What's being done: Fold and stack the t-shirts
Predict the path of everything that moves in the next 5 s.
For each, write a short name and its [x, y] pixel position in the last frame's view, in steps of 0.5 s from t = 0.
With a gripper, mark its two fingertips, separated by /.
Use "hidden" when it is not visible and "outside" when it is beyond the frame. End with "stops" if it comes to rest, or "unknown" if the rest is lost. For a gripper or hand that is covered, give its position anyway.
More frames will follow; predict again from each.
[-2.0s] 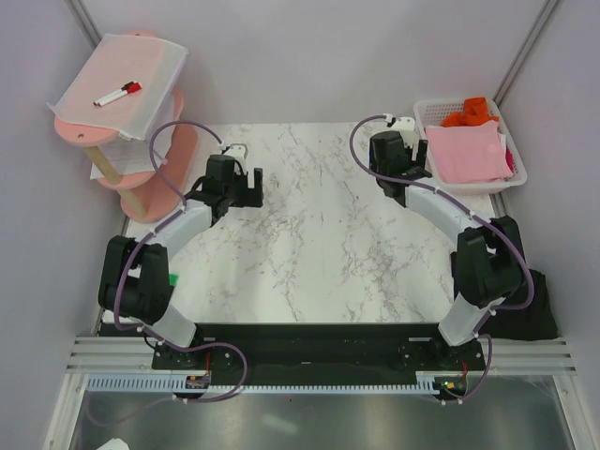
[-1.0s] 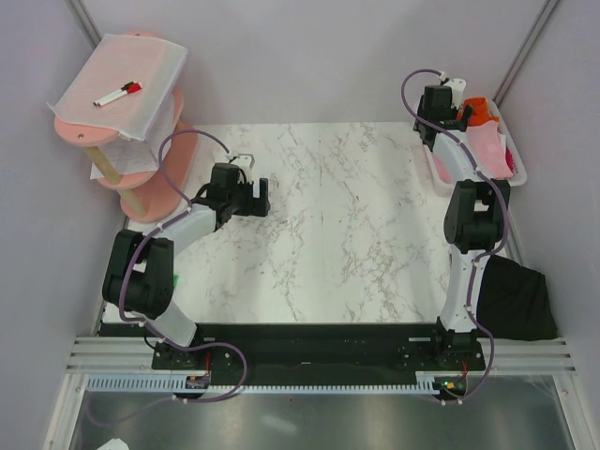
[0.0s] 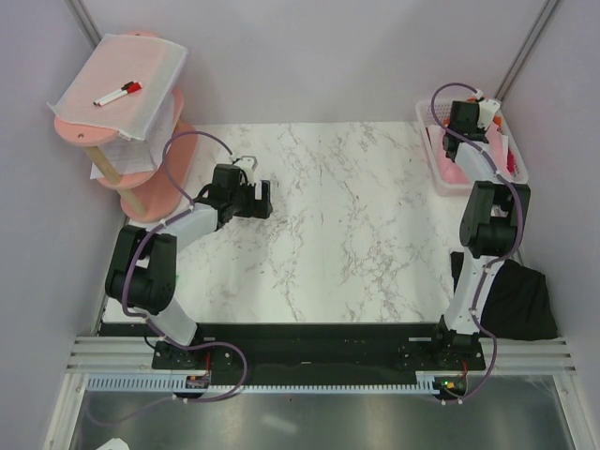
pink t-shirt: [467, 152] [468, 127] [344, 181] [327, 208] [320, 217] [322, 214] [324, 211] [333, 201] [353, 186] [360, 182] [362, 183]
robot's left gripper: [245, 205]/[271, 209] [248, 206]/[274, 210] [231, 190]/[259, 187] [226, 191]/[255, 186] [261, 201]/[288, 199] [295, 193]/[320, 195] [310, 212]/[310, 212] [277, 187]/[277, 187] [262, 189]/[280, 188] [303, 195]/[326, 198] [340, 200]/[340, 200]
robot's right gripper: [469, 147]/[469, 147] [453, 90]/[453, 90] [318, 157]/[318, 157] [261, 222]/[286, 213] [321, 172]/[346, 173] [324, 177]/[346, 181] [333, 174]/[333, 174] [343, 140]/[343, 140] [366, 125]/[366, 125] [349, 133]/[349, 133] [349, 133]/[349, 133]

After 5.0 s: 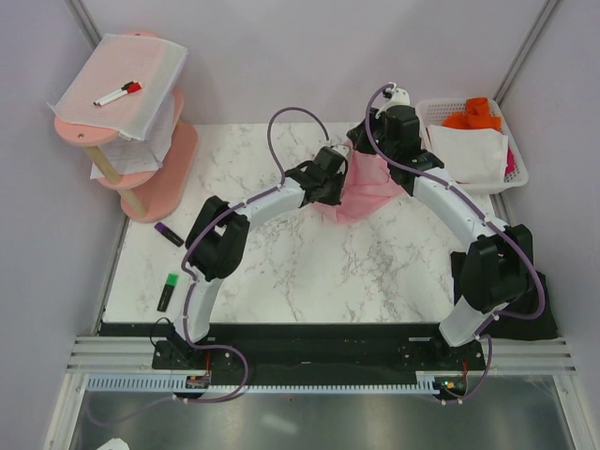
pink t-shirt: [362, 183] [351, 186] [326, 208] [324, 217] [320, 219] [322, 218] [330, 213] stops
robot's left gripper: [337, 199]/[337, 199] [283, 205]/[283, 205] [244, 263]/[245, 263] [257, 217]/[289, 217] [265, 194]/[291, 198] [249, 204]/[249, 204] [214, 217]/[218, 216] [226, 213]/[251, 211] [263, 209]/[285, 211] [285, 197]/[308, 200] [291, 203]/[303, 205]
robot's right gripper: [349, 133]/[349, 133] [351, 135]/[351, 135] [346, 158]/[346, 158] [343, 158]/[343, 158] [345, 162]/[345, 162] [351, 165]/[351, 165] [364, 154]/[364, 154] stops

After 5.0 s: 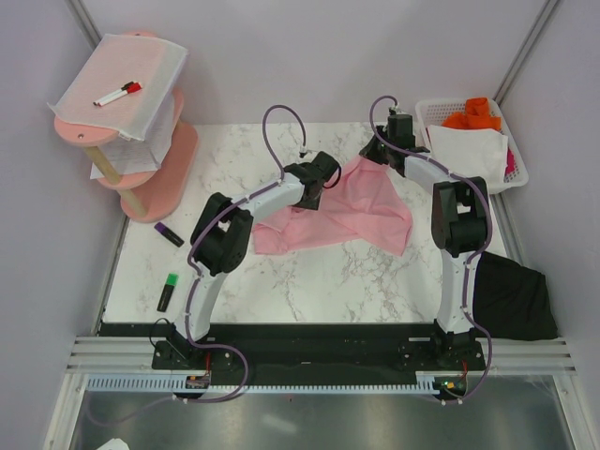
pink t-shirt: [333, 211] [333, 210] [324, 188] [317, 183] [318, 228] [326, 228] [328, 225] stops
robot's left gripper: [289, 203]/[305, 205] [271, 196]/[271, 196] [240, 150]/[240, 150] [209, 150]/[209, 150] [187, 157]/[187, 157] [255, 116]/[255, 116] [261, 155]/[263, 155] [235, 145]/[263, 146] [242, 173]/[268, 174] [241, 174]/[266, 173] [244, 178]/[265, 177]
robot's right gripper: [362, 153]/[362, 153] [362, 153]/[362, 153] [374, 123]/[374, 123] [406, 134]/[406, 134] [434, 162]/[434, 162] [405, 141]/[405, 141] [375, 153]/[375, 153] [376, 131]/[402, 137] [385, 145]/[408, 150] [377, 157]/[397, 160] [386, 162]/[386, 162]

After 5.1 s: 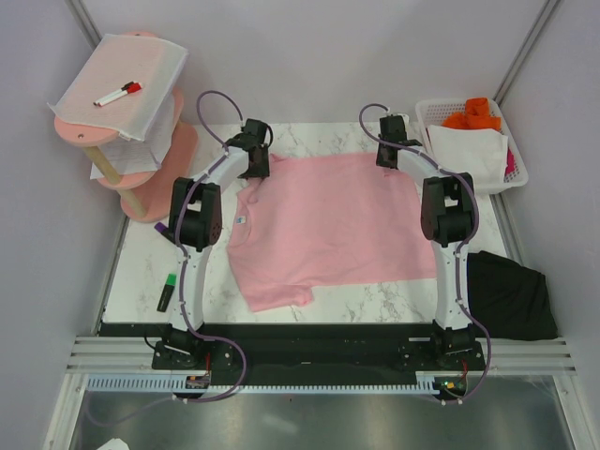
pink t-shirt: [328, 223] [326, 225] [320, 219] [320, 219] [320, 219] [320, 219] [320, 219] [321, 224] [324, 233] stops
robot's left gripper: [248, 177]/[262, 176] [252, 168]/[252, 168] [243, 144]/[243, 144] [245, 144]/[245, 144] [245, 144]/[245, 144] [244, 145]/[244, 145] [243, 147]/[243, 147] [240, 170]/[240, 170] [243, 195]/[243, 195] [234, 218]/[261, 221] [234, 204]/[263, 205]
robot's right gripper: [387, 162]/[387, 162] [390, 160]/[390, 160] [396, 146]/[396, 146] [370, 146]/[389, 147] [362, 159]/[376, 159] [373, 156]/[373, 156] [378, 152]/[378, 152] [389, 139]/[389, 139] [396, 159]/[396, 159] [401, 172]/[401, 172] [397, 192]/[417, 191]

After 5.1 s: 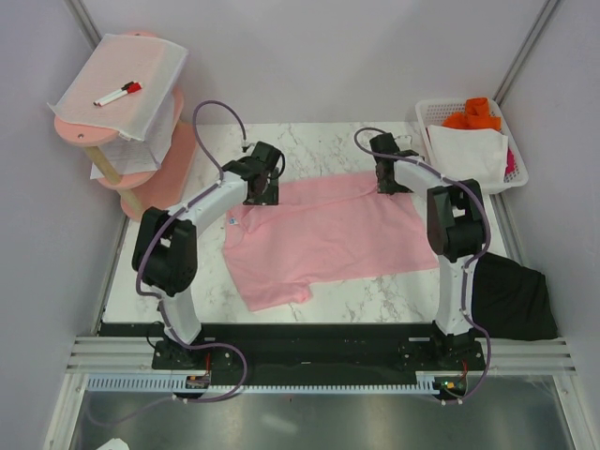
robot's left gripper: [236, 202]/[265, 202] [236, 201]/[256, 200] [227, 216]/[245, 212] [245, 222]/[258, 219] [247, 217]/[251, 216] [241, 208]/[261, 205] [265, 210]/[272, 209] [280, 208]/[280, 208] [259, 224]/[288, 227] [255, 215]/[255, 215] [248, 216]/[248, 216]
robot's right gripper: [394, 191]/[419, 191] [382, 177]/[409, 177] [371, 168]/[398, 168] [367, 172]/[394, 172] [362, 180]/[389, 179] [361, 182]/[387, 181] [362, 182]/[388, 181] [362, 182]/[388, 181] [364, 181]/[390, 181] [368, 170]/[395, 170] [380, 179]/[407, 179]

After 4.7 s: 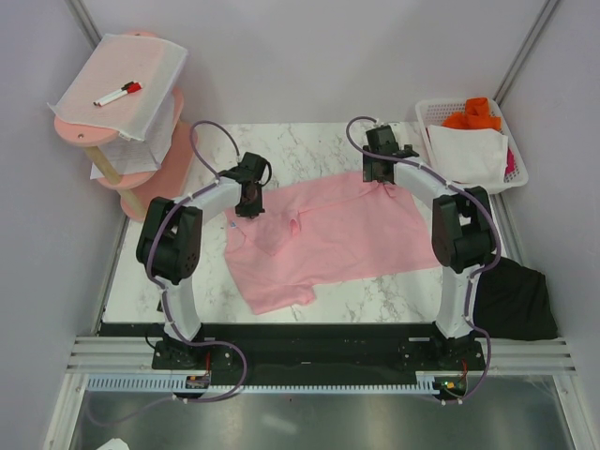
pink t-shirt: [328, 237] [326, 235] [324, 234] [322, 234] [320, 233] [320, 233] [318, 233] [320, 219] [321, 209] stops
robot's left gripper: [252, 216]/[252, 216] [248, 215]/[248, 215] [246, 212]/[246, 212] [244, 211]/[244, 211] [241, 208]/[241, 208] [240, 208]/[240, 208] [240, 207]/[240, 207] [243, 197]/[243, 197] [247, 183]/[247, 183] [231, 198]/[259, 194] [226, 236]/[252, 230]
robot's right gripper: [375, 176]/[401, 176] [383, 182]/[408, 182] [392, 192]/[402, 192] [395, 192]/[395, 192] [404, 179]/[404, 179] [387, 180]/[413, 182] [378, 179]/[378, 179] [377, 170]/[377, 170] [378, 158]/[378, 158] [387, 169]/[406, 173] [392, 214]/[409, 220]

